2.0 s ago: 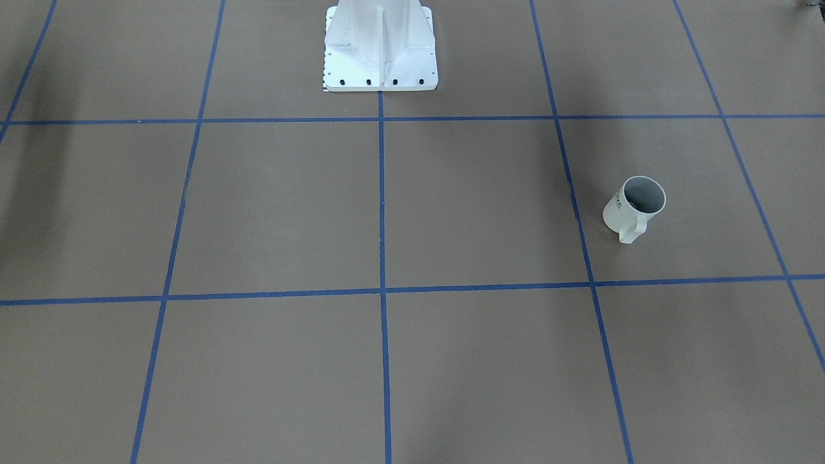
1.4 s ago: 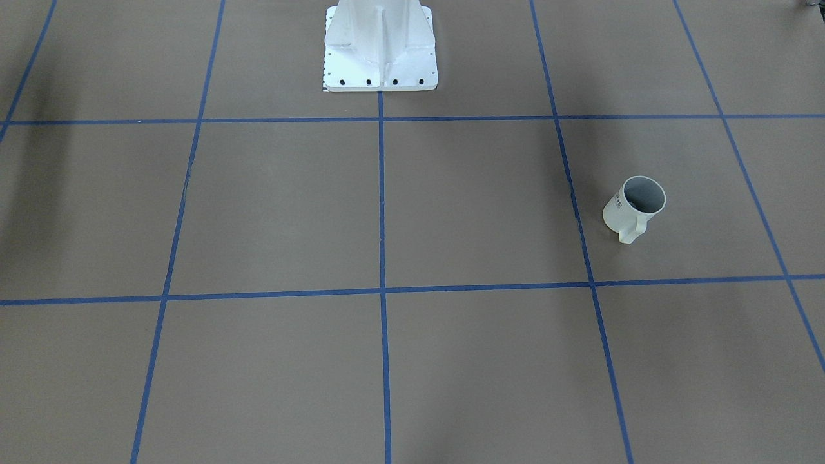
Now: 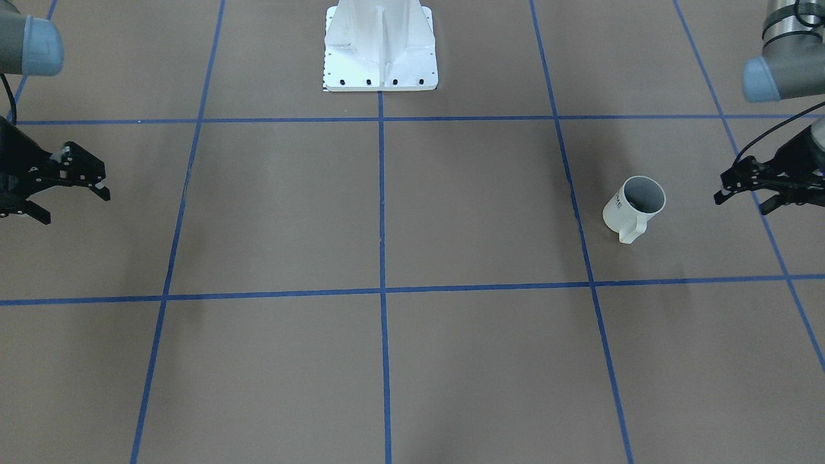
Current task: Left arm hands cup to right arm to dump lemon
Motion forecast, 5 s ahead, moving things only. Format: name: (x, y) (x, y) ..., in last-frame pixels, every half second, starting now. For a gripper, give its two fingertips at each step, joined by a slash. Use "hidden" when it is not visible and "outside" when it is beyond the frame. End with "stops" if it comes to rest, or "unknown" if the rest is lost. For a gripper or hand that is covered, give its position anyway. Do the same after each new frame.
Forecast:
white mug: (634, 209) (626, 204) (617, 198) (618, 198) (617, 198) (606, 198) (573, 196) (540, 195) (485, 195) (429, 195) (402, 188)
robot's left gripper: (759, 212)/(717, 201) (692, 214)/(651, 210) (678, 207)/(638, 202) (673, 202)/(634, 197) (657, 198)/(624, 193) (636, 193)/(634, 193) (623, 179)/(621, 179) (562, 180)/(560, 180) (496, 185)/(495, 186) (442, 176)/(441, 177) (418, 165)/(416, 166)
robot's right gripper: (107, 198)/(52, 220) (129, 195)/(75, 217) (131, 195)/(78, 217) (133, 195)/(80, 218) (135, 196)/(81, 218) (137, 197)/(83, 219) (163, 209)/(111, 239) (214, 235)/(162, 268) (294, 233)/(241, 266) (342, 203)/(293, 235) (367, 179)/(320, 206)

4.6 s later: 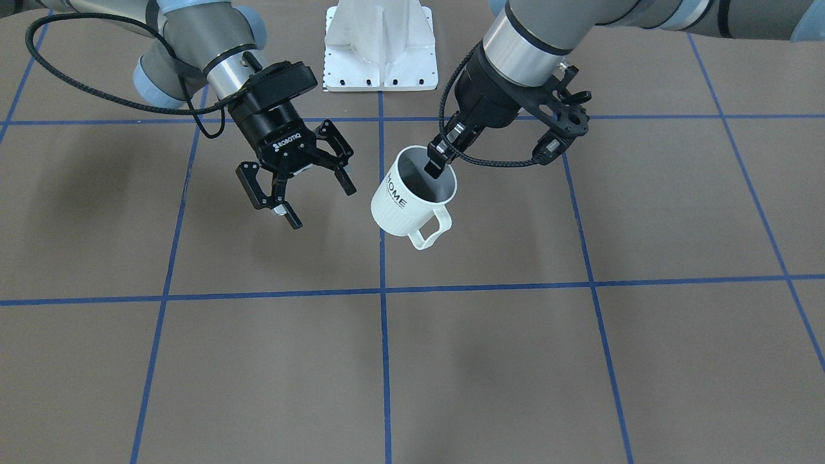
white mug: (414, 195) (398, 186) (383, 178) (373, 170) (362, 162) (354, 160) (347, 161) (340, 161) (267, 182) (166, 212) (65, 243)
lemon slices: hidden hidden hidden hidden hidden hidden hidden (334, 162) (265, 182) (166, 211) (67, 240)
robot's left gripper: (433, 172)/(432, 174) (416, 164)/(415, 165) (402, 155)/(400, 156) (391, 148)/(389, 149) (382, 142)/(380, 143) (377, 138)/(375, 139) (385, 132)/(369, 140) (451, 125)/(405, 144) (540, 151)/(494, 158) (665, 178)/(615, 168) (780, 187)/(725, 171)
robot's right gripper: (351, 196)/(302, 227) (370, 175)/(324, 201) (373, 169)/(327, 195) (375, 168)/(329, 194) (375, 168)/(329, 193) (376, 167)/(330, 192) (373, 164)/(332, 187) (364, 168)/(323, 191) (333, 200)/(283, 224) (255, 237)/(199, 267) (130, 244)/(64, 274)

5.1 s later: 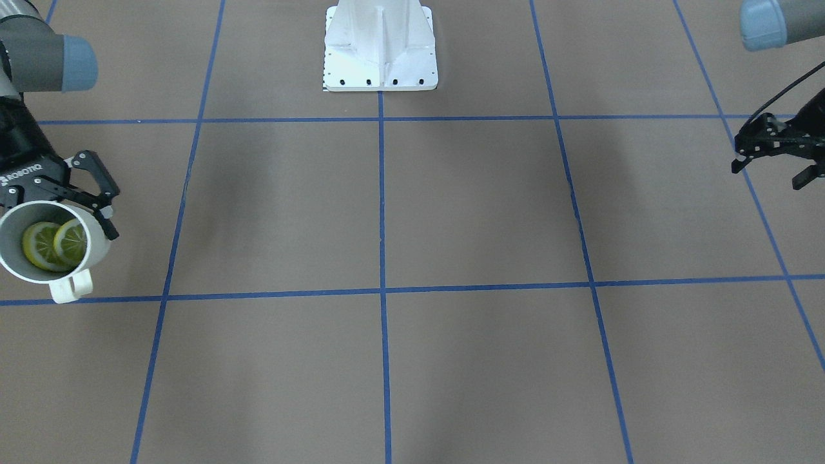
robot's left gripper: (790, 186)/(734, 171) (820, 189)/(763, 172) stops
robot's right gripper: (115, 242)/(48, 272) outside outside outside outside outside outside outside outside outside outside

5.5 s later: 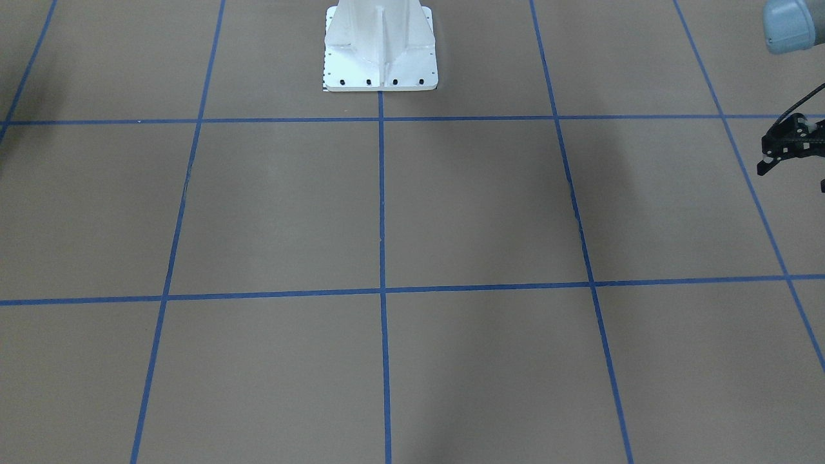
white mug: hidden hidden hidden (13, 223) (73, 246) (153, 261) (284, 242) (358, 229) (385, 220) (404, 213) (407, 210)
robot's left gripper: (819, 189)/(760, 173) (812, 187)/(756, 170) (785, 177)/(734, 160) (748, 161)/(700, 148) (651, 147)/(604, 139) (584, 142)/(537, 142) (539, 164)/(491, 173) (514, 183)/(468, 198) (486, 189)/(439, 205) (464, 188)/(424, 198) (445, 189)/(425, 194)
robot's right gripper: outside outside outside (30, 197)/outside (96, 235)/(50, 281) (194, 259)/(144, 300) (309, 258)/(260, 289) (399, 225)/(354, 246) (415, 225)/(372, 244) (421, 221)/(377, 240) (423, 219)/(379, 236)

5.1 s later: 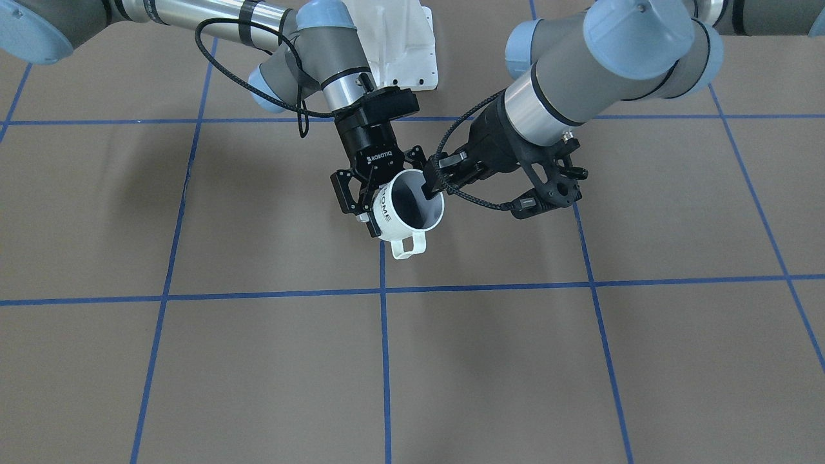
white mug: (407, 210) (406, 208) (405, 207) (404, 207) (404, 208) (416, 214) (441, 225) (465, 236) (540, 236) (619, 231) (656, 229)
robot's left gripper: (445, 189)/(425, 194) (441, 190)/(423, 194) (430, 194)/(428, 194) (431, 194)/(428, 195) (432, 198)/(429, 199) (434, 202)/(432, 203) (444, 215)/(442, 216) (478, 228)/(476, 229) (561, 227)/(558, 228) (663, 225)/(661, 225) (704, 218)/(702, 218)
robot's right gripper: (423, 218)/(380, 236) (424, 216)/(381, 234) (423, 214)/(378, 232) (423, 204)/(376, 224) (426, 176)/(378, 197) (416, 157)/(365, 179) (394, 182)/(340, 204) (328, 232)/(268, 259) (240, 244)/(176, 267) (161, 238)/(94, 252) (40, 235)/outside

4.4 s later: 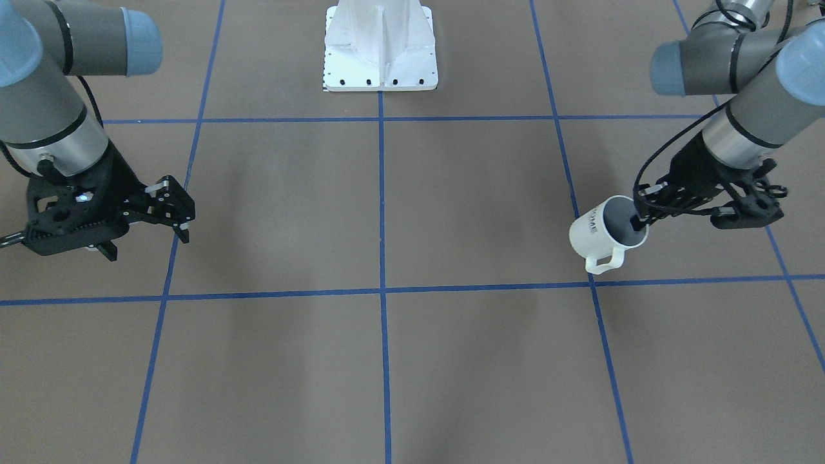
white mug: (608, 232) (645, 229) (681, 227) stops
robot's left gripper: (635, 226)/(633, 226) (699, 218)/(697, 218) (707, 225)/(705, 224) (730, 229)/(704, 226) (803, 220)/(753, 212) outside outside outside stops
robot's right gripper: (186, 239)/(120, 256) (80, 238)/(9, 254) outside outside outside outside outside outside outside outside outside

